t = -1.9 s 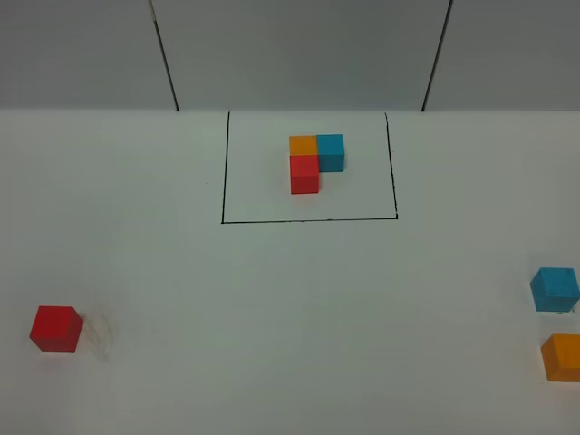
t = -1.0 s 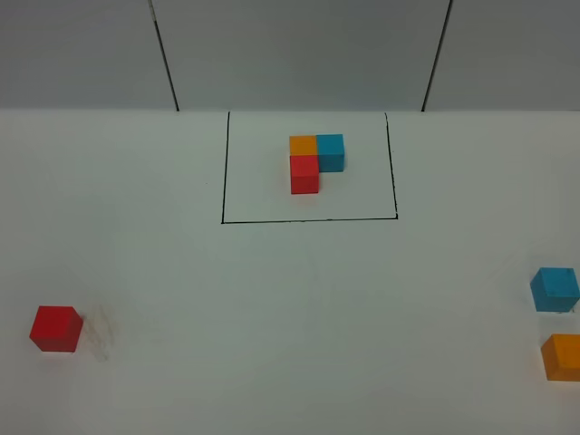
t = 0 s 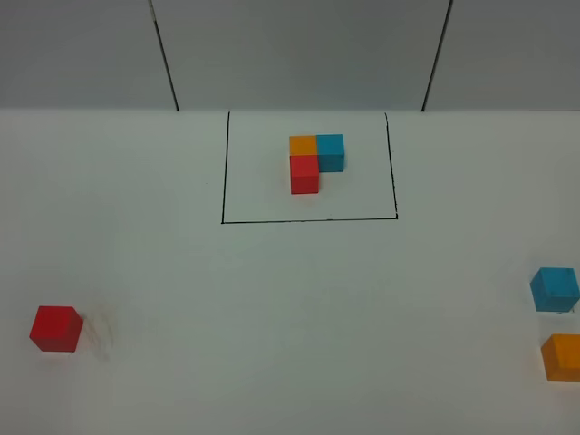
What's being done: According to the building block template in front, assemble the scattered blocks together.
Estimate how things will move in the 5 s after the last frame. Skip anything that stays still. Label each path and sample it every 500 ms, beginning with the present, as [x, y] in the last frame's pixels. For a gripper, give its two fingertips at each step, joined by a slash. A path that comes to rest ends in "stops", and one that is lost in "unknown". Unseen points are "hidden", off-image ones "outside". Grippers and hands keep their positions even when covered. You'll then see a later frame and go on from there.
red cube: [56, 329] [56, 329] [56, 329] [56, 329] [56, 329] [56, 329] [56, 329] [56, 329] [56, 329] [62, 333] [47, 318]
left gripper: outside outside outside outside outside [9, 352]/[7, 310] [31, 349]/[31, 308] [58, 346]/[60, 306] [85, 343]/[89, 304] [81, 346]/[83, 314] [62, 330]/[63, 300]

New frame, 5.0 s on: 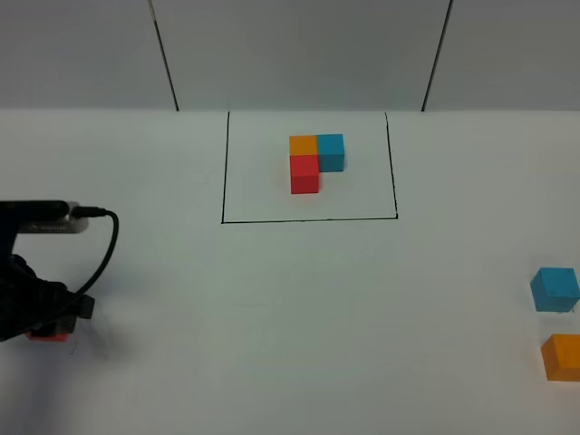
red cube: [47, 318] [53, 330] [59, 342] [118, 328] [212, 296] [229, 295] [236, 294] [258, 288] [270, 291] [275, 297] [276, 299]
left gripper: [62, 330]/[63, 300] [65, 348]/[55, 310] [69, 366]/[47, 320] [125, 354]/[104, 309] [216, 322]/[205, 283] [233, 318]/[225, 282] [240, 314]/[233, 279] [261, 308]/[255, 273] [274, 312]/[268, 277] [280, 316]/[274, 282] [282, 320]/[274, 280]

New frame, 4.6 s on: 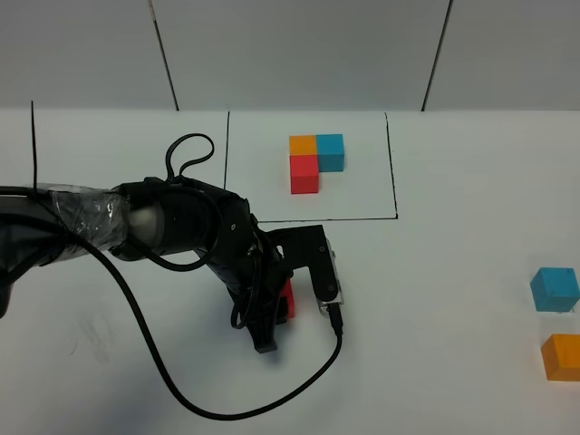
left gripper: [281, 317]/[275, 283] [283, 321]/[274, 279] [284, 325]/[273, 275] [286, 324]/[271, 266] [287, 294]/[270, 237] [268, 253]/[245, 200] [239, 235]/[235, 198] [162, 209]/[166, 179] outside outside outside

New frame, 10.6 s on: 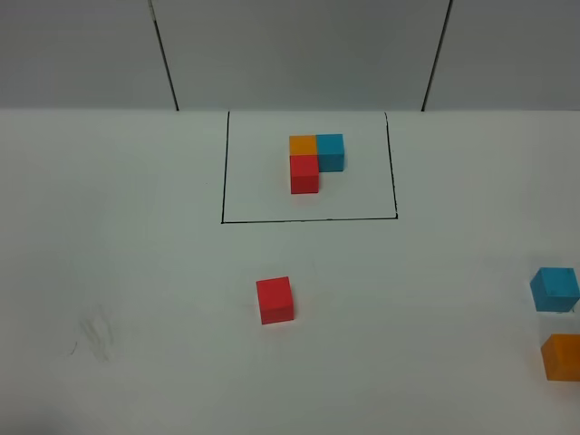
orange cube: [565, 357] [565, 357] [565, 357] [564, 356] [564, 354] [563, 351] [563, 349] hidden [574, 262] [538, 188] [447, 138]
right gripper: outside [570, 344]/[573, 304] [557, 363]/[550, 317] [545, 370]/[537, 327] [549, 367]/[541, 328] [553, 364]/[544, 329] [555, 362]/[546, 329] outside [569, 275]/[572, 256] [518, 204]/[529, 176] [427, 157]/[444, 129]

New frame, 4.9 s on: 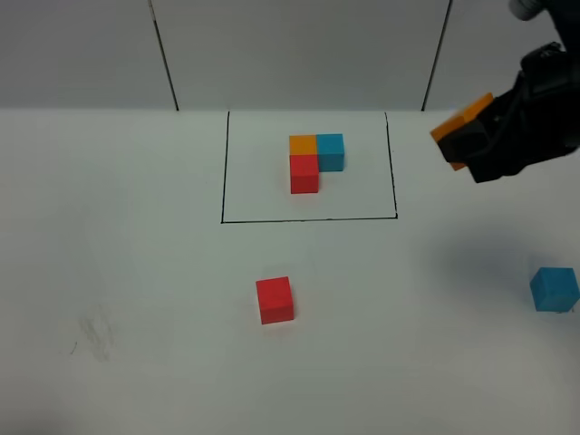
orange cube: [466, 130] [386, 161] [306, 192] [262, 217] [259, 228] [263, 227] [264, 242] [266, 239] hidden hidden hidden
right gripper: [446, 150]/[462, 121] [369, 180]/[387, 151] [292, 209]/[313, 180] [249, 233]/[268, 203] [249, 247]/[266, 214] [257, 245]/[268, 213] [277, 256]/[252, 227] [290, 247]/[245, 228] [302, 264]/[258, 246] [298, 241]/[254, 225] [294, 223]/[249, 208]

